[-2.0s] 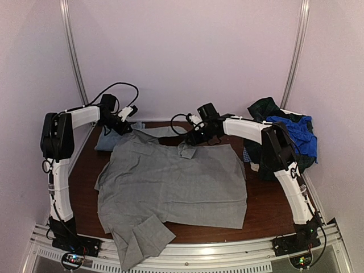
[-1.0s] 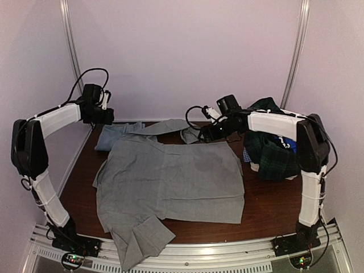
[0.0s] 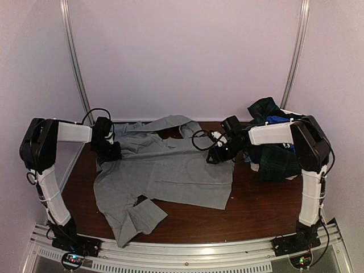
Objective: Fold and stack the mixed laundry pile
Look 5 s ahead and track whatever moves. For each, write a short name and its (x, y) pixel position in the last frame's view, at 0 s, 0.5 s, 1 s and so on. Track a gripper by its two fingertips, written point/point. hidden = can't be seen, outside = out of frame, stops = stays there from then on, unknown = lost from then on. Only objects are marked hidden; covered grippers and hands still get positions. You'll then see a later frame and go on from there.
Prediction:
robot's left gripper: (116, 159)/(122, 158) (107, 163)/(115, 160) (99, 182)/(108, 176) (96, 184)/(105, 178) (92, 202)/(100, 196) (93, 211)/(101, 206) (102, 207)/(102, 207) (86, 192)/(86, 192) (96, 170)/(96, 170) (110, 167)/(112, 166) (88, 170)/(96, 164)
robot's right gripper: (207, 161)/(216, 159) (201, 192)/(208, 183) (218, 207)/(223, 200) (218, 211)/(222, 205) (218, 208)/(218, 208) (218, 203)/(218, 203) (218, 200)/(218, 200) (216, 200)/(216, 200) (229, 180)/(229, 180) (227, 177)/(228, 177) (223, 174)/(231, 168)

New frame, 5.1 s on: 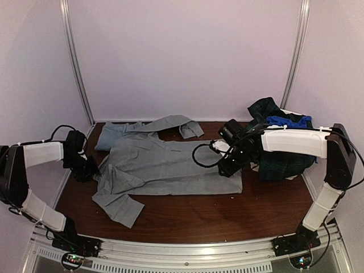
robot's left gripper: (93, 179)/(100, 174) (100, 183)/(100, 183) (83, 183)/(90, 179) (94, 180)/(104, 175) (106, 187)/(109, 186) (113, 167)/(120, 164) (89, 162)/(100, 152) stops
robot's right gripper: (220, 174)/(226, 169) (216, 187)/(222, 183) (217, 196)/(222, 191) (211, 181)/(217, 176) (212, 183)/(217, 179) (218, 180)/(224, 177) (166, 177)/(173, 172) (132, 201)/(139, 197) (131, 208)/(138, 204) (133, 203)/(133, 203) (150, 139)/(150, 139)

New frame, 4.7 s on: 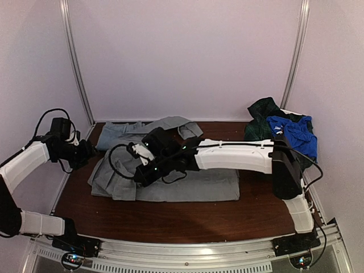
robot's left gripper: (88, 162)/(99, 153) (90, 162)/(101, 153) (95, 161)/(106, 154) (95, 161)/(106, 153) (93, 161)/(104, 153) (119, 173)/(131, 179) (128, 189)/(138, 199) (134, 201)/(137, 204) (131, 147)/(131, 147) (125, 132)/(125, 132) (118, 119)/(118, 119)
robot's right gripper: (135, 179)/(135, 179) (167, 128)/(167, 128) (173, 107)/(173, 107) (141, 115)/(141, 115) (134, 203)/(130, 183) (173, 187)/(179, 174) (190, 176)/(197, 166) (198, 175)/(205, 166) (192, 158)/(199, 150) (176, 132)/(185, 127) (140, 137)/(150, 130)

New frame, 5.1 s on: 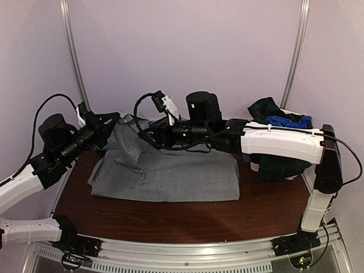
robot's left gripper: (118, 114)/(118, 114) (121, 111)/(121, 111) (117, 118)/(119, 110) (114, 124)/(127, 124) (140, 140)/(146, 149) (144, 146)/(146, 154) (141, 149)/(141, 149) (136, 146)/(136, 146) (141, 150)/(141, 150) (137, 143)/(140, 152) (99, 125)/(118, 129)
robot's right gripper: (139, 134)/(150, 127) (140, 119)/(152, 111) (150, 105)/(150, 105) (150, 122)/(150, 122) (149, 141)/(149, 141) (151, 142)/(151, 142) (155, 143)/(157, 124) (168, 127)/(173, 118) (153, 147)/(155, 139) (150, 146)/(150, 146) (176, 92)/(176, 92)

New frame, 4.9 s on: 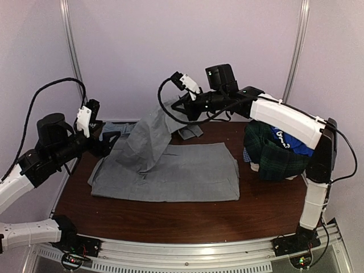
gray long-sleeved shirt: (162, 164) (162, 165) (162, 166) (162, 166) (162, 167) (162, 167) (162, 167) (162, 167) (162, 173) (161, 185) (160, 195)
robot's left gripper: (103, 123)/(121, 134) (96, 141)/(114, 138) (90, 153)/(107, 147) (92, 155)/(108, 149) (94, 157)/(110, 150) (95, 158)/(111, 152) (98, 161)/(113, 155) (109, 163)/(120, 159) (114, 180)/(120, 177) (103, 199)/(109, 195) (99, 185)/(109, 180)
robot's right gripper: (172, 107)/(172, 107) (166, 99)/(166, 99) (167, 120)/(167, 120) (184, 154)/(184, 154) (196, 164)/(196, 164) (203, 169)/(204, 166) (214, 170)/(220, 154) (209, 162)/(215, 150) (204, 182)/(209, 175) (202, 207)/(206, 200) (201, 195)/(208, 188)

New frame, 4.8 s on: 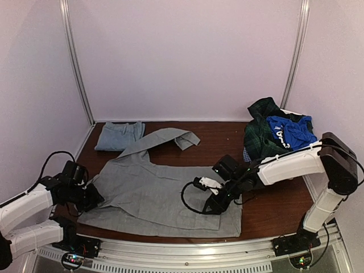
robot's left gripper: (97, 204)/(103, 199) (110, 150)/(123, 146) (120, 154)/(133, 155) (122, 149)/(135, 156) (143, 142)/(154, 152) (145, 135)/(151, 141) (151, 134)/(161, 149) (152, 136)/(161, 150) (151, 135)/(160, 148) (149, 137)/(152, 141) (145, 128)/(145, 128)
robot's right gripper: (203, 213)/(208, 206) (198, 140)/(206, 135) (202, 155)/(209, 150) (214, 165)/(221, 159) (217, 168)/(223, 162) (218, 170)/(224, 163) (218, 172)/(225, 165) (221, 169)/(228, 162) (224, 169)/(228, 164) (225, 166)/(225, 166) (226, 159)/(226, 159)

